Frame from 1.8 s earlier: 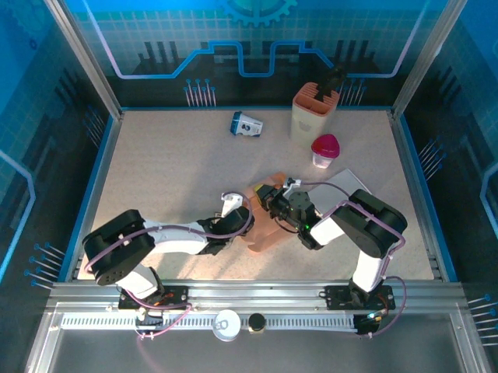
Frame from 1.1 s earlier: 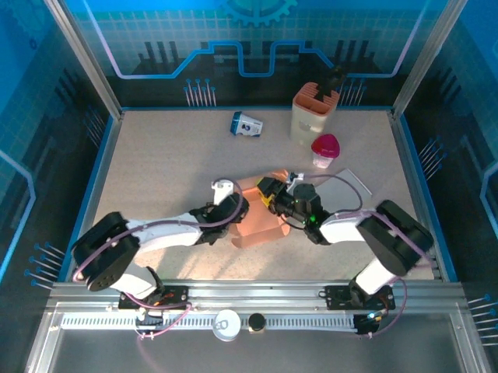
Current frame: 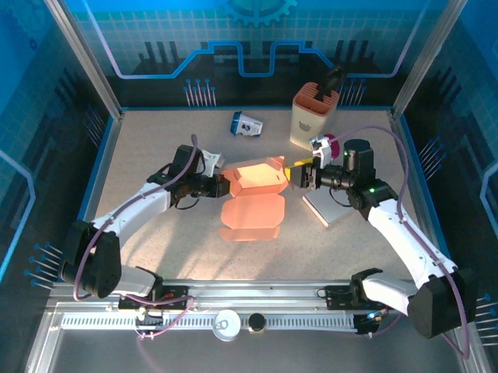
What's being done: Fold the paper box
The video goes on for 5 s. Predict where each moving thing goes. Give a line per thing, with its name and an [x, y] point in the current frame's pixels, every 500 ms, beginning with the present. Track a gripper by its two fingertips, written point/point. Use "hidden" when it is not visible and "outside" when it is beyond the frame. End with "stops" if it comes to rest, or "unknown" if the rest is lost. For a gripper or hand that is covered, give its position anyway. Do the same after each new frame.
pink paper box: [252, 197] [253, 198] [253, 198] [254, 198] [255, 197] [258, 199] [259, 203] [257, 210] stops
robot's left gripper: [231, 188]/[231, 188] [232, 188]/[232, 188] [232, 187]/[232, 188] [231, 187]/[231, 187] [232, 187]/[232, 187] [232, 188]/[233, 188] [235, 188]/[236, 188] [235, 197]/[236, 197] [236, 202]/[238, 202] [234, 200]/[240, 200] [238, 198]/[238, 198]
robot's right gripper: [287, 170]/[294, 166] [286, 176]/[291, 172] [278, 180]/[285, 175] [273, 179]/[282, 173] [271, 177]/[280, 171] [277, 171]/[280, 170] [282, 172]/[283, 172] [279, 182]/[280, 182] [277, 188]/[278, 187] stops

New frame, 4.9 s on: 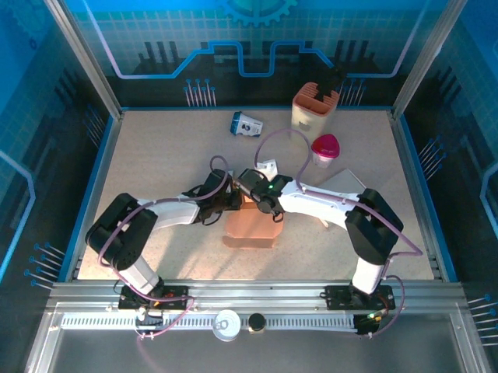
pink paper box: [255, 212] [255, 212] [254, 212] [255, 211] [260, 205] [265, 204] [264, 210] [263, 216] [267, 217] [267, 216] [269, 214]
robot's left gripper: [238, 198]/[238, 198] [228, 198]/[237, 198] [233, 192]/[233, 192] [223, 193]/[236, 193] [217, 182]/[231, 181] [208, 201]/[219, 200] [220, 222]/[229, 221] [232, 217]/[241, 216] [237, 208]/[245, 207] [237, 207]/[246, 206] [222, 205]/[234, 205]
robot's right gripper: [278, 188]/[279, 188] [277, 188]/[278, 188] [276, 188]/[277, 188] [279, 190]/[280, 190] [290, 200]/[291, 200] [290, 222]/[290, 222] [280, 233]/[280, 235] [275, 219]/[284, 234] [252, 196]/[267, 198] [252, 202]/[252, 202] [271, 189]/[271, 189]

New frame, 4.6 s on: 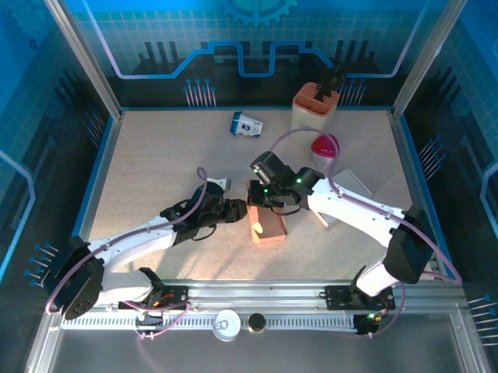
pink paper box: [266, 216] [270, 213] [277, 215] [274, 214] [271, 212] [267, 206] [267, 205] stops
robot's left gripper: [234, 207]/[245, 207] [224, 208]/[235, 209] [232, 212]/[246, 218] [233, 219]/[249, 226] [240, 210]/[245, 212] [237, 203]/[237, 203] [237, 203]/[238, 203] [238, 201]/[238, 201] [238, 200]/[238, 200] [225, 191]/[238, 197] [231, 226]/[241, 227]
robot's right gripper: [252, 199]/[252, 199] [273, 185]/[273, 185] [277, 187]/[277, 187] [277, 187]/[277, 187] [275, 190]/[275, 190] [278, 178]/[295, 185] [290, 207]/[301, 208] [289, 206]/[295, 206] [293, 213]/[297, 213] stops

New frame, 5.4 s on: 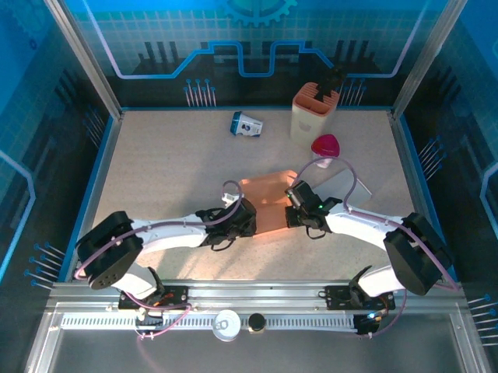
robot's left gripper: [242, 225]/[251, 224] [247, 223]/[253, 223] [250, 220]/[251, 220] [247, 225]/[250, 225] [248, 224]/[248, 224] [242, 217]/[257, 218] [237, 212]/[255, 214] [224, 193]/[240, 197] [230, 196]/[242, 202] [236, 193]/[243, 197] [239, 194]/[241, 195]
robot's right gripper: [294, 214]/[295, 214] [294, 214]/[294, 214] [296, 215]/[296, 215] [294, 217]/[294, 217] [293, 218]/[293, 218] [292, 217]/[292, 217] [289, 218]/[293, 217] [285, 212]/[297, 211] [289, 194]/[304, 189] [287, 188]/[296, 185] [290, 187]/[293, 186]

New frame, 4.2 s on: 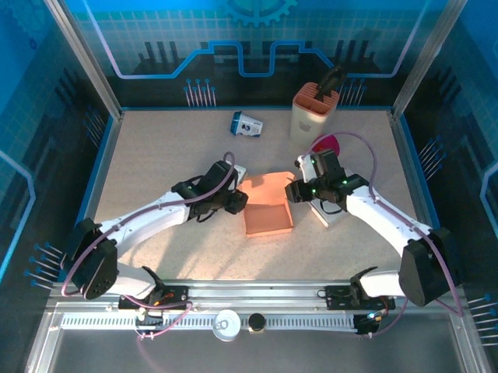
robot's left gripper: [233, 195]/[243, 199] [237, 194]/[242, 196] [236, 192]/[242, 195] [215, 180]/[229, 185] [232, 185]/[240, 189] [235, 184]/[239, 186] [242, 185]/[242, 185] [241, 183]/[241, 183] [244, 188]/[244, 188] [248, 194]/[248, 194] [250, 198]/[250, 198]
robot's right gripper: [289, 191]/[302, 187] [288, 188]/[295, 186] [290, 187]/[293, 186] [291, 187]/[292, 187] [291, 186]/[291, 186] [291, 186]/[291, 186] [291, 185]/[291, 185] [287, 183]/[287, 183] [288, 187]/[288, 187] [292, 191]/[292, 191] [288, 195]/[295, 195]

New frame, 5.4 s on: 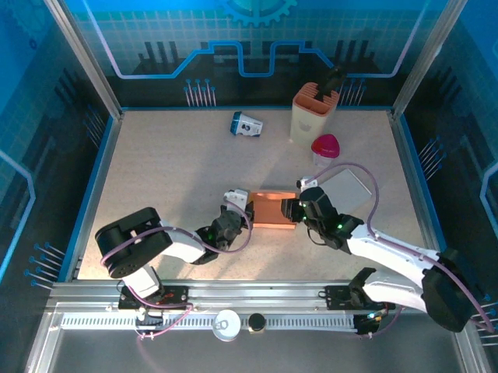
robot's left gripper: [250, 198]/[250, 198] [250, 198]/[250, 198] [250, 198]/[251, 198] [251, 198]/[252, 198] [252, 197]/[253, 197] [254, 199]/[254, 199] [251, 205]/[256, 206] [244, 213]/[255, 215] [239, 220]/[251, 221] [228, 229]/[244, 229] [228, 196]/[246, 193]
robot's right gripper: [285, 201]/[296, 200] [279, 207]/[295, 204] [293, 191]/[310, 195] [295, 186]/[306, 197] [291, 193]/[300, 203] [290, 195]/[297, 203] [288, 205]/[296, 210] [288, 209]/[295, 213] [289, 211]/[296, 215] [291, 212]/[300, 216] [289, 214]/[303, 220]

